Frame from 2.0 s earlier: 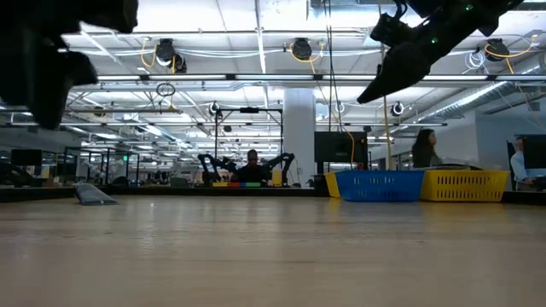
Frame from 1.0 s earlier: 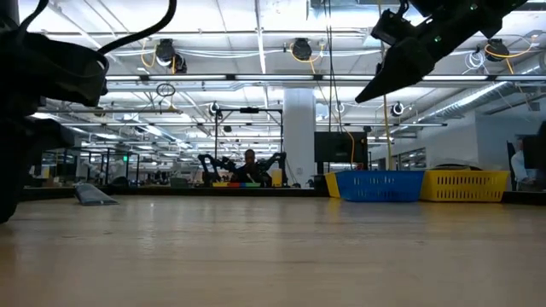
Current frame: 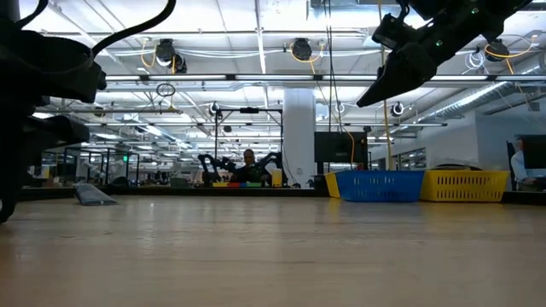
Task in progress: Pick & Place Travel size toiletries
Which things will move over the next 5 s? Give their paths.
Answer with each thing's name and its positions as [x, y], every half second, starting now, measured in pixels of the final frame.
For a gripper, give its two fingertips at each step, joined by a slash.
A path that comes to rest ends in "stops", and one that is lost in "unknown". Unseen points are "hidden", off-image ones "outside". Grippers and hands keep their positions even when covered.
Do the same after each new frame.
long clear plastic packet: hidden hidden [240, 101] hidden hidden hidden hidden hidden hidden [322, 12] [335, 70]
robot's left gripper: outside [62, 215]/[54, 217] [225, 129]/[224, 129] [330, 19]/[330, 16] outside outside outside outside outside outside outside
robot's right gripper: [364, 101]/[362, 103] [364, 101]/[362, 103] [362, 99]/[360, 100] [359, 92]/[356, 95] [347, 13]/[335, 29] outside outside outside outside outside [351, 86]/[351, 86]

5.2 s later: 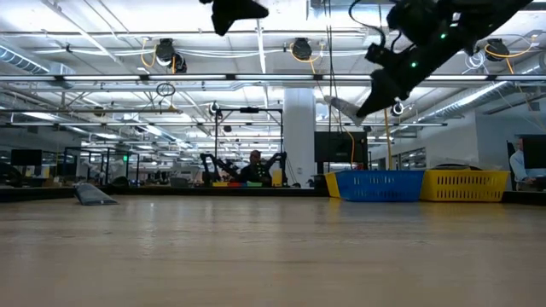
long clear plastic packet: [345, 109] [355, 146] hidden hidden hidden hidden hidden hidden hidden hidden hidden
robot's left gripper: [270, 11]/outside [233, 63]/[235, 48] [185, 81]/[188, 69] [163, 73]/[167, 61] [127, 74]/[136, 62] [10, 96]/[25, 89] outside outside outside outside [85, 112]/[85, 112]
robot's right gripper: [361, 113]/[361, 113] [372, 146]/[372, 146] [379, 161]/[379, 161] [376, 161]/[377, 158] [360, 157]/[363, 148] [348, 152]/[351, 143] [333, 144]/[337, 135] [331, 143]/[334, 134] [331, 143]/[334, 134] [330, 143]/[334, 134] [326, 139]/[330, 130]

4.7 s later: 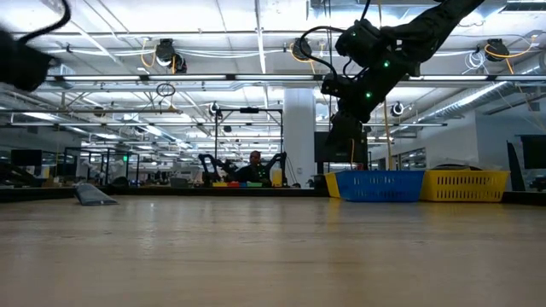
round black plastic-wrapped item: hidden hidden [180, 86] [212, 74] [237, 67] [252, 64] [261, 64] [276, 76] [340, 100] [408, 122] [440, 134]
robot's left gripper: outside [139, 80]/[139, 80] [188, 62]/[188, 62] [217, 44]/[217, 44] [251, 44]/[252, 44] [262, 36]/[262, 36] [263, 36]/[263, 36] [259, 37]/[267, 33] [256, 39]/[269, 33] [254, 48]/[267, 42] [254, 48]/[267, 42]
robot's right gripper: [330, 142]/[334, 134] [317, 132]/[321, 124] [293, 108]/[299, 107] [275, 67]/[281, 76] [272, 54]/[278, 67] [272, 56]/[278, 68] [277, 68]/[278, 69] [285, 79]/[286, 80] [357, 98]/[358, 98] [420, 115]/[420, 114] [457, 122]/[456, 121]

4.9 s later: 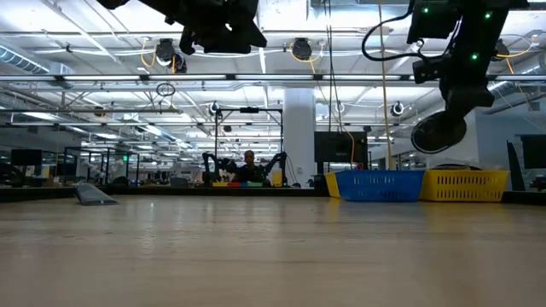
round black plastic-wrapped item: [438, 132] [447, 139] [456, 146] [460, 154] [461, 162] [462, 170] stops
robot's left gripper: [254, 48]/[267, 42] [254, 48]/[267, 42] [254, 48]/[267, 43] [254, 49]/[267, 43] [251, 54]/[265, 49] [220, 83]/[235, 79] [165, 135]/[180, 131] [104, 154]/[125, 154] [73, 171]/[99, 173] [75, 171]/[101, 172] [78, 181]/[104, 182]
robot's right gripper: [451, 121]/[450, 120] [469, 121]/[468, 120] [478, 134]/[476, 132] [468, 139]/[463, 129] [450, 141]/[445, 126] [439, 140]/[438, 125] [399, 131]/[401, 124] [381, 118]/[383, 113] stops

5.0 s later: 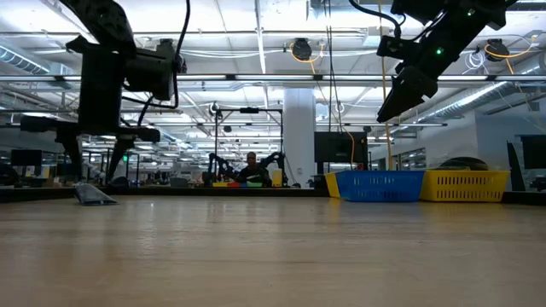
dark grey toiletry tube: [94, 195] [90, 195] [85, 195] [86, 195] [97, 194] [177, 161] [239, 113] [270, 67] [308, 55] [321, 56] [322, 57]
robot's left gripper: [78, 181]/[104, 182] [76, 187]/[102, 190] [72, 207]/[99, 207] [80, 207]/[103, 207] [91, 205]/[103, 205] [176, 182]/[182, 179] [256, 108]/[260, 101] [279, 63]/[280, 55] [316, 41]/[318, 35] [332, 42]/[334, 36] [330, 46]/[333, 41]
robot's right gripper: [382, 117]/[382, 112] [383, 118]/[383, 113] [383, 118]/[383, 113] [383, 118]/[383, 113] [383, 118]/[383, 113] [383, 118]/[383, 113] [374, 110]/[373, 109] [338, 48]/[337, 64] [319, 28]/[317, 51] [315, 30]/[313, 48] [316, 32]/[314, 41]

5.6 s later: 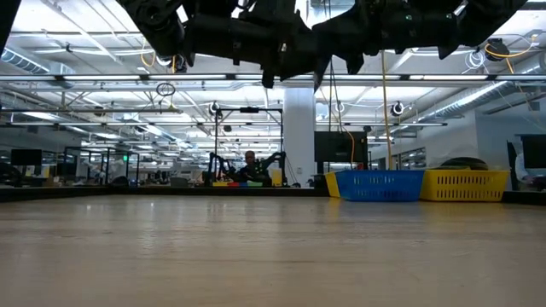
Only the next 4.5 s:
dark grey toiletry tube: [322, 57] [334, 80] [357, 126] [384, 144] hidden hidden hidden hidden hidden hidden
robot's left gripper: [328, 58]/[336, 45] [315, 87]/[325, 72] [272, 130]/[282, 122] [259, 142]/[268, 135] [260, 142]/[269, 135] [251, 134]/[261, 129] [209, 80]/[212, 69] [166, 95]/[165, 84] [147, 113]/[147, 103] [141, 107]/[137, 93]
robot's right gripper: [316, 32]/[314, 41] [324, 55]/[324, 62] [343, 105]/[347, 106] [367, 130]/[371, 129] [369, 138]/[379, 134] [362, 123]/[373, 122] [390, 81]/[386, 94] [400, 91]/[397, 102] [412, 88]/[408, 98] [422, 81]/[416, 95]

